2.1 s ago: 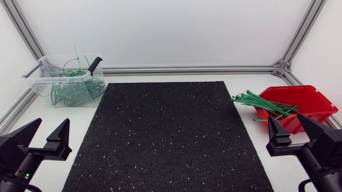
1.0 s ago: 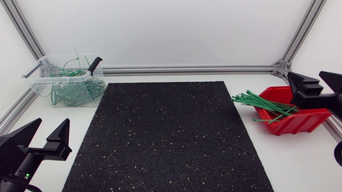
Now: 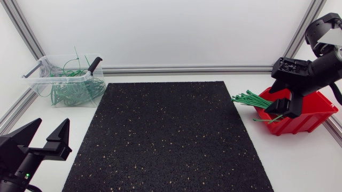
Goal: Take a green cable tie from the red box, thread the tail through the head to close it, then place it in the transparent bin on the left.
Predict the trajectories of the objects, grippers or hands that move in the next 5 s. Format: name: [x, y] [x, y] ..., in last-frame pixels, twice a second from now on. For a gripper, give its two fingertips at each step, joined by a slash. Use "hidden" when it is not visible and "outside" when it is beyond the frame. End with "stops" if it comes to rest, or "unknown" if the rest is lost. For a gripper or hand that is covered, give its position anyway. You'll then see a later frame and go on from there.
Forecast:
green cable tie: [276, 121] [276, 121] [276, 121] [276, 121] [266, 108] [253, 101] [226, 119] [208, 128] [195, 128] [182, 128] [172, 124]
robot's left gripper: [42, 119]/[72, 120] [42, 119]/[72, 120] [42, 119]/[72, 120] [42, 119]/[72, 120] [43, 119]/[72, 120] [40, 119]/[70, 119] [40, 118]/[69, 118] [44, 114]/[71, 116] [67, 104]/[89, 110] [102, 91]/[113, 96] [139, 85]/[144, 89]
robot's right gripper: [263, 114]/[268, 93] [260, 124]/[256, 110] [256, 125]/[254, 118] [255, 124]/[255, 123] [249, 101]/[249, 100] [230, 78]/[230, 78] [202, 79]/[202, 79] [185, 77]/[185, 77] [172, 72]/[172, 72] [158, 73]/[158, 73] [155, 70]/[155, 70]

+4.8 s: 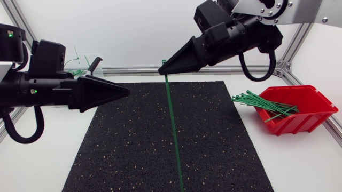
green cable tie: [174, 129] [168, 116] [166, 120] [166, 123] [164, 120] [161, 117] [159, 115] [159, 115] [159, 117] [159, 120] [159, 121]
robot's left gripper: [124, 89]/[130, 94] [155, 77]/[161, 79] [162, 74]/[167, 74] [163, 71]/[166, 71] [164, 72]/[165, 72] [164, 74]/[164, 74] [157, 71]/[157, 71] [157, 69]/[157, 69] [158, 69]/[158, 68] [156, 67]/[157, 65] [155, 65]/[156, 63]
robot's right gripper: [156, 73]/[156, 73] [155, 61]/[155, 61] [151, 63]/[151, 63] [151, 64]/[151, 64] [151, 62]/[151, 62] [154, 63]/[154, 63] [160, 81]/[162, 80] [152, 84]/[152, 84] [152, 86]/[152, 86] [152, 89]/[152, 89] [152, 89]/[152, 89]

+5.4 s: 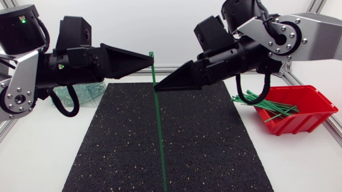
green cable tie: [159, 122] [159, 122] [159, 122] [157, 123] [146, 129] [138, 128] [138, 124] [140, 130] [141, 135] [141, 136] [141, 139]
robot's left gripper: [154, 63]/[155, 62] [155, 64]/[155, 63] [156, 68]/[156, 67] [156, 68]/[156, 67] [143, 61]/[143, 61] [134, 79]/[134, 79] [142, 82]/[142, 82] [143, 88]/[143, 88] [146, 93]/[146, 93] stops
robot's right gripper: [152, 89]/[152, 89] [152, 89]/[152, 89] [152, 89]/[152, 89] [152, 89]/[152, 89] [151, 93]/[155, 90] [171, 108]/[179, 89] [168, 113]/[169, 85] [156, 119]/[148, 95] [150, 127]/[137, 111] [151, 128]/[137, 119] [146, 146]/[131, 140]

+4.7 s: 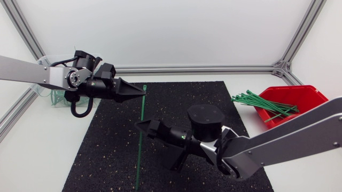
green cable tie: [141, 137] [141, 139] [141, 140] [141, 140] [141, 139] [141, 133] [140, 124] [144, 121] [155, 128] [157, 129] [156, 126]
robot's left gripper: [146, 95]/[146, 95] [146, 95]/[146, 95] [146, 95]/[146, 95] [146, 95]/[146, 95] [146, 94]/[146, 94] [146, 94]/[146, 94] [142, 88]/[142, 88] [144, 97]/[144, 97] [151, 103]/[151, 103] [153, 101]/[153, 101] [148, 104]/[148, 104]
robot's right gripper: [148, 132]/[134, 124] [145, 156]/[130, 152] [138, 171]/[130, 170] [137, 175]/[132, 174] [137, 176]/[134, 175] [137, 168]/[136, 168] [126, 148]/[126, 148] [144, 144]/[144, 144] [157, 151]/[157, 151] [148, 148]/[148, 148] [144, 136]/[144, 136]

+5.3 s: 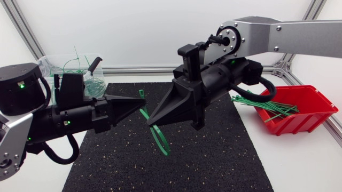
green cable tie: [154, 124] [154, 123] [153, 121] [156, 122] [159, 124] [161, 127] [162, 127] [164, 130] [166, 134] [154, 134] [152, 140]
robot's left gripper: [146, 102]/[146, 102] [140, 98]/[140, 98] [140, 98]/[140, 98] [144, 102]/[144, 102] [148, 105]/[148, 105] [149, 108]/[149, 108] [150, 107]/[150, 107] [153, 111]/[153, 111] [158, 117]/[158, 117] [148, 116]/[148, 116] [147, 124]/[147, 124]
robot's right gripper: [146, 126]/[146, 126] [142, 121]/[142, 121] [145, 117]/[145, 117] [148, 112]/[148, 112] [149, 111]/[149, 111] [150, 110]/[150, 110] [149, 110]/[149, 110] [149, 110]/[149, 110] [147, 110]/[147, 110] [145, 102]/[152, 120] [149, 87]/[158, 115]

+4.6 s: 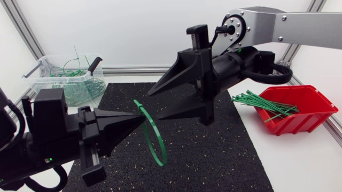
green cable tie: [152, 134] [152, 141] [153, 142] [153, 145] [153, 147] [157, 147] [158, 149] [128, 112] [93, 78] [53, 46] [63, 74]
robot's left gripper: [146, 119]/[146, 119] [147, 125]/[147, 125] [148, 126]/[148, 126] [149, 127]/[149, 127] [150, 129]/[150, 129] [155, 135]/[155, 135] [155, 137]/[155, 137] [127, 102]/[127, 102] [79, 65]/[79, 65] [35, 32]/[35, 32] [47, 53]/[66, 55]
robot's right gripper: [147, 95]/[155, 121] [145, 90]/[154, 116] [136, 102]/[143, 119] [136, 111]/[141, 121] [140, 115]/[140, 116] [139, 119]/[139, 119] [139, 121]/[139, 121] [148, 104]/[165, 127] [179, 92]/[200, 100] [194, 89]/[218, 92] [199, 92]/[225, 94]

